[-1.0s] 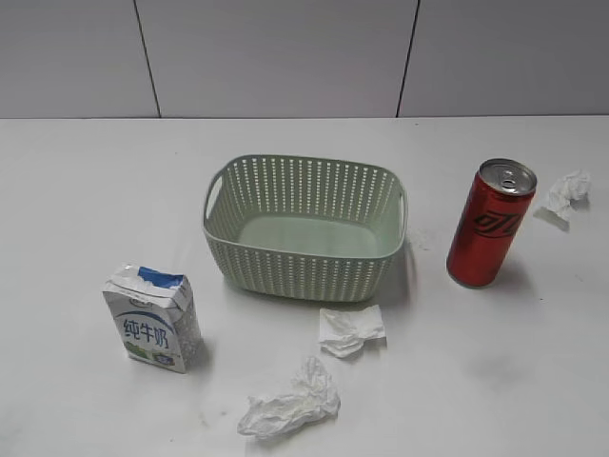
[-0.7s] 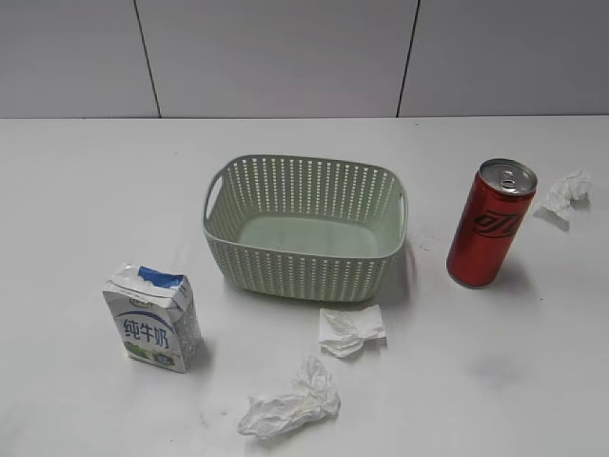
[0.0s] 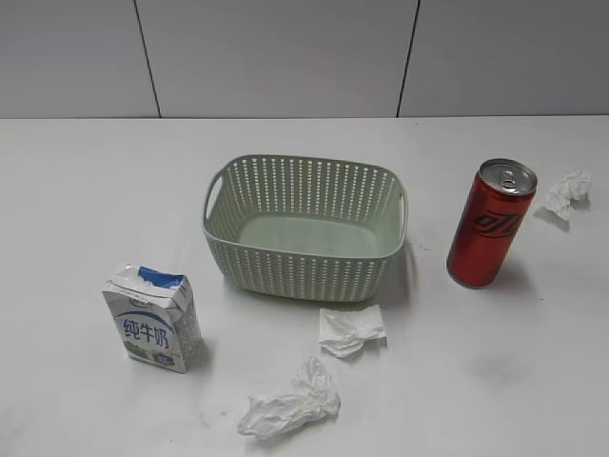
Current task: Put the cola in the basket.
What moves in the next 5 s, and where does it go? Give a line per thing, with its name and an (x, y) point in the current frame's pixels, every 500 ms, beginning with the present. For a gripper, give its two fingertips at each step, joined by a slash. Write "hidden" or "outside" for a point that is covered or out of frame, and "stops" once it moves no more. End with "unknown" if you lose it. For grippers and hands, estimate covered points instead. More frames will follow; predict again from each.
red cola can: (491, 224) (491, 224) (491, 224) (491, 224) (491, 224) (491, 225) (434, 204) (362, 177) (314, 168) (303, 187) (294, 203)
robot's right gripper: outside outside outside (514, 142)/(576, 134) (475, 189)/(534, 184) (473, 210)/(522, 205) (480, 159)/(530, 153) (357, 69)/(406, 54) (284, 167)/(325, 150) (285, 187)/(323, 169) (263, 174)/(312, 152)

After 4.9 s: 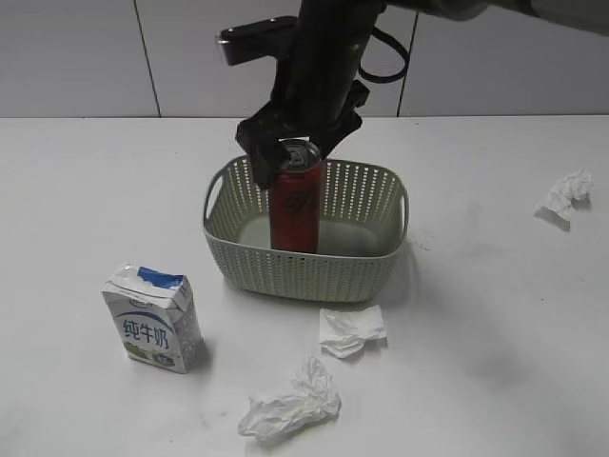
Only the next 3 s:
robot's right gripper: (266, 184)/(314, 162) (312, 51)/(368, 40) (490, 22)/(545, 20) (600, 90)/outside outside outside outside

